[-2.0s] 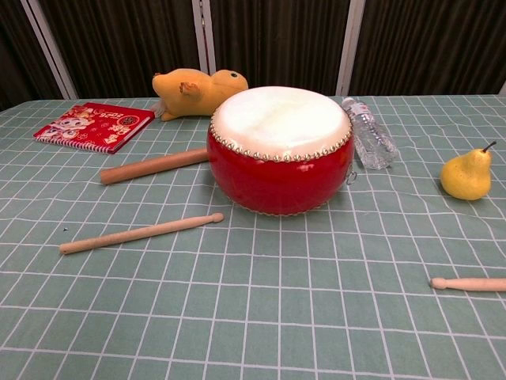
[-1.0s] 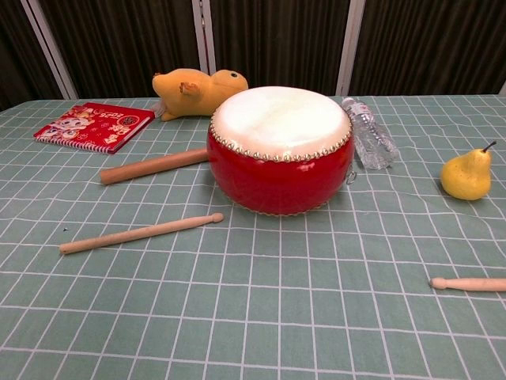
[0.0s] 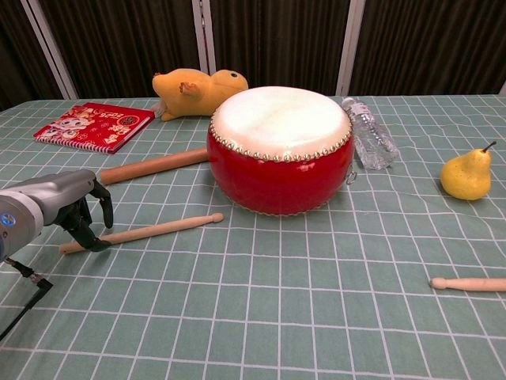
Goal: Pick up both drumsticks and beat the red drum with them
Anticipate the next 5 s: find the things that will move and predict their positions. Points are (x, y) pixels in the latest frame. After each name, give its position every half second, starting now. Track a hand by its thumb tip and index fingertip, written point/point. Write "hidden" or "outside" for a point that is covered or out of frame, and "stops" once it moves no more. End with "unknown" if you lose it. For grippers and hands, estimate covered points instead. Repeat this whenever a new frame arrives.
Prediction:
light wooden drumstick: (142, 233) (136, 232) (106, 181) (66, 112) (59, 112) (62, 115) (65, 114) (77, 93) (114, 47) (140, 13) (149, 15)
light wooden drumstick: (504, 285) (504, 285) (504, 285) (504, 285) (504, 285) (504, 285) (502, 271) (486, 222) (491, 83) (458, 43) (403, 62)
left robot hand: (109, 244)/(109, 226) (106, 243)/(106, 229) (65, 188)/(66, 174) (9, 119)/(11, 104) (2, 118)/(4, 104) (4, 121)/(7, 107) (8, 121)/(10, 106) (20, 100)/(22, 85) (63, 52)/(63, 35) (101, 17)/(97, 2) (112, 19)/(105, 4)

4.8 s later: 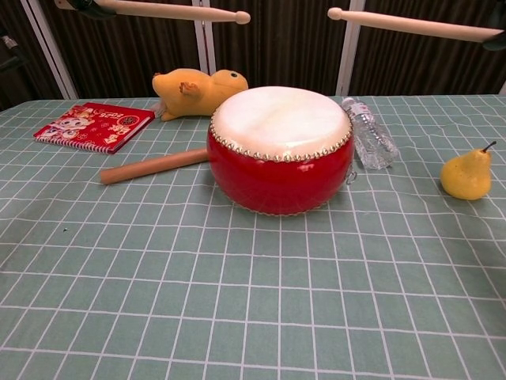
light wooden drumstick: (153, 10) (144, 21) (146, 19) (227, 65) (206, 106) hidden hidden hidden (194, 82) (190, 85) (146, 72)
light wooden drumstick: (428, 28) (367, 112) (379, 63) (444, 36) (465, 41) (418, 46) (391, 74) (408, 72) (456, 24) (488, 21) (503, 70)
left robot hand: (115, 13)/(110, 0) (108, 27)/(99, 11) (111, 24)/(103, 8) (191, 66)/(196, 52) (172, 110)/(176, 98) outside outside outside (161, 80)/(167, 66) (159, 83)/(163, 70) (107, 79)/(110, 62)
right robot hand: (485, 44)/(488, 27) (417, 119)/(419, 105) (425, 73)/(430, 56) (492, 53)/(496, 36) outside outside (442, 85)/(445, 67) (464, 82)/(465, 65) outside outside outside

